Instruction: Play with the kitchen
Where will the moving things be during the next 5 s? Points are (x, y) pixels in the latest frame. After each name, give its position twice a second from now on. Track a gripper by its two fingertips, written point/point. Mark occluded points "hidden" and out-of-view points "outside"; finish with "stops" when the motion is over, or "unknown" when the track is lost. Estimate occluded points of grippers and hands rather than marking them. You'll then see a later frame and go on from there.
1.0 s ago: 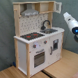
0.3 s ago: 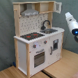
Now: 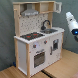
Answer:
gripper: (69, 15)/(71, 22) (70, 13)/(71, 20) (70, 11)/(70, 18) (69, 9)/(69, 16) (69, 8)/(67, 15) (69, 6)/(67, 14) (70, 5)/(67, 12) (70, 5)/(67, 12) (69, 8)/(69, 8) (69, 8)/(69, 8) (67, 8)/(67, 8)

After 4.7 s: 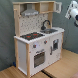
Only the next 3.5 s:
white toy microwave door with window: (58, 7) (58, 7) (56, 7) (55, 8) (53, 8) (51, 7) (49, 7) (49, 7)
gripper: (68, 8)/(68, 8) (65, 8)/(65, 8) (62, 6)/(62, 6) (58, 7)/(58, 7) (54, 7)/(54, 7) (51, 7)/(51, 7) (48, 8)/(48, 8) (46, 8)/(46, 8)

